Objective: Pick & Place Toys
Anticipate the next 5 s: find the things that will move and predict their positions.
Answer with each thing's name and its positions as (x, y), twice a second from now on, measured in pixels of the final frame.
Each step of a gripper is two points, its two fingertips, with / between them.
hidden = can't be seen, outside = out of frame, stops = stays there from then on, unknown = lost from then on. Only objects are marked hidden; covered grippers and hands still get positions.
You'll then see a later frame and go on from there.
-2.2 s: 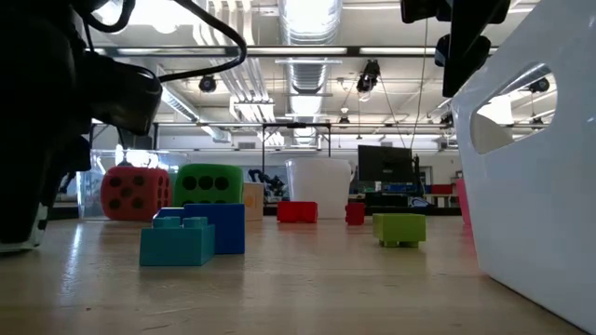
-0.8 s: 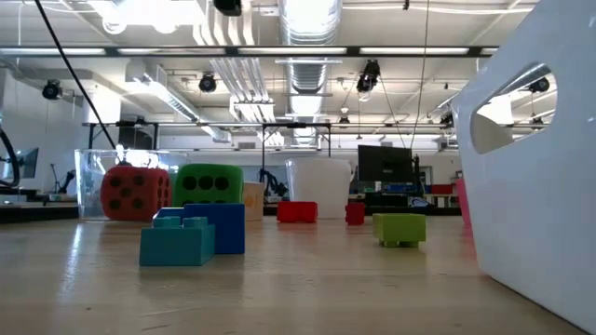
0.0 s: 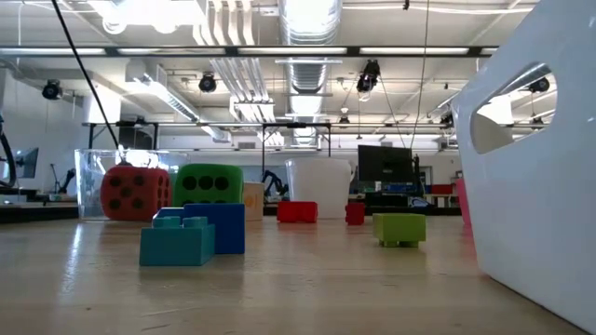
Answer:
robot's left gripper: outside outside outside outside outside (262, 10)/outside outside outside outside stops
robot's right gripper: outside outside outside outside outside (529, 56)/(535, 60) outside outside (589, 183)/(592, 180) (594, 206)/outside (588, 213)/(591, 210)

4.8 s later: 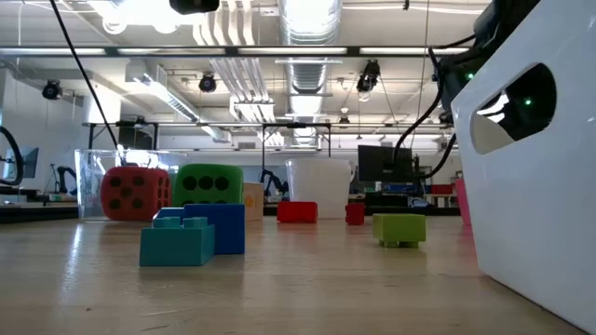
robot's right gripper: (589, 211)/(594, 208) (575, 208)/(576, 206) (571, 210)/(572, 208) (571, 211)/(573, 207) (569, 210)/(576, 205) (540, 152)/(549, 158) (478, 116)/(491, 126) (479, 128)/(484, 136) (486, 133)/(486, 140) (490, 132)/(487, 139) (491, 132)/(486, 139)

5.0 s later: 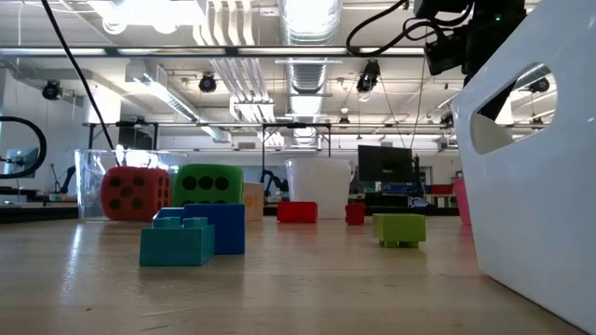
robot's left gripper: outside outside outside (205, 2)/outside outside outside outside outside outside outside outside
robot's right gripper: (491, 132)/(486, 139) (490, 131)/(487, 139) (452, 79)/(451, 107) outside/(401, 3) outside outside outside outside outside outside outside/(437, 12)

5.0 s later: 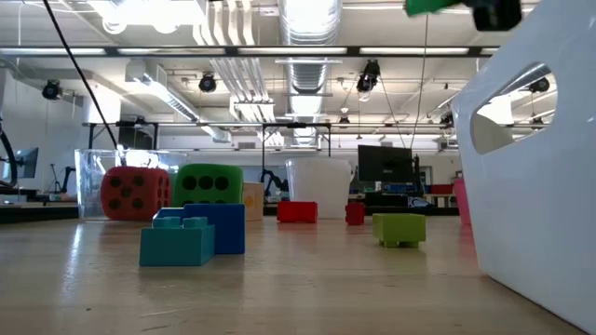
green toy block: (430, 2) (488, 67) (521, 126) hidden hidden hidden hidden hidden hidden hidden hidden
robot's left gripper: outside outside outside outside outside outside outside outside (230, 0)/outside (235, 29)/outside (220, 104)/(245, 86)
robot's right gripper: outside/(437, 12) (504, 71)/(519, 83) (559, 136)/(576, 140) (551, 183)/(572, 186) (522, 198)/(545, 202) (524, 215)/(546, 217) (525, 224)/(546, 225) (518, 218)/(549, 221) (528, 183)/(568, 193) (469, 82)/(498, 109) (459, 64)/(486, 89)

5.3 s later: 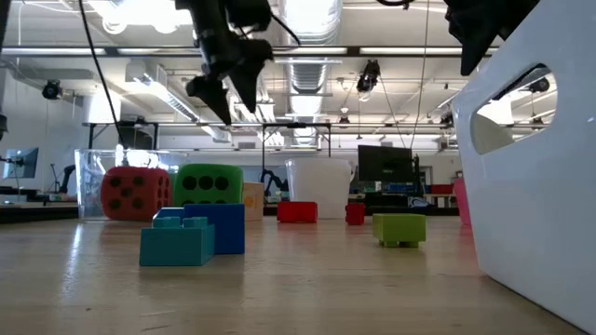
wooden cube: (246, 201) (246, 201) (246, 201) (246, 201) (244, 200) (253, 154) (281, 43) hidden hidden hidden hidden
robot's left gripper: (229, 125)/(252, 114) (230, 170)/(250, 166) (225, 192)/(246, 189) (220, 202)/(233, 201) (232, 200)/(236, 200) (237, 172)/(241, 170) (272, 48)/(275, 38) outside outside outside outside
robot's right gripper: (470, 80)/(498, 103) (477, 75)/(505, 100) (473, 72)/(502, 98) (471, 71)/(500, 97) (470, 70)/(499, 97) (443, 44)/(467, 82) outside/(409, 28) outside outside outside outside

